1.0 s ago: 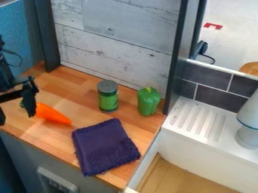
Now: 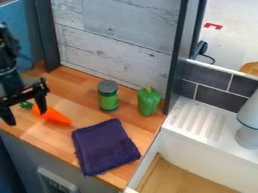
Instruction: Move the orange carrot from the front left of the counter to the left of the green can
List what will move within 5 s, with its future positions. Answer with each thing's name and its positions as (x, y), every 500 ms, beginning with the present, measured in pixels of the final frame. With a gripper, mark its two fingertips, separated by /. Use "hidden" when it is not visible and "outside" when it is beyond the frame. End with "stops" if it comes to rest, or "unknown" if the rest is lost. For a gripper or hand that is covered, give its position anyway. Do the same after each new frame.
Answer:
orange toy carrot: (47, 113) (47, 113) (47, 113) (47, 113) (47, 113) (49, 112) (60, 110) (68, 82) (74, 65) (79, 53) (80, 60)
black robot gripper: (12, 125)/(43, 114) (21, 118)/(50, 108) (19, 114)/(47, 104) (22, 116)/(48, 105) (29, 116)/(54, 105) (38, 117)/(59, 105) (52, 117)/(67, 109) (61, 91)/(76, 83) (68, 74)/(81, 66) (73, 61)/(85, 54) (74, 68)/(86, 60)

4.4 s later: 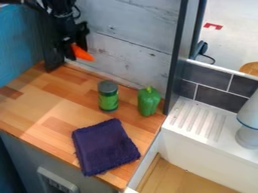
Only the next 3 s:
orange toy carrot: (79, 52) (80, 58) (81, 65) (82, 71) (81, 76) (80, 81) (79, 85)
black robot gripper: (73, 60)/(85, 53) (74, 66)/(86, 59) (74, 73)/(86, 65) (75, 79)/(87, 71) (75, 84)/(87, 76) (73, 88)/(86, 79) (71, 92)/(85, 81)

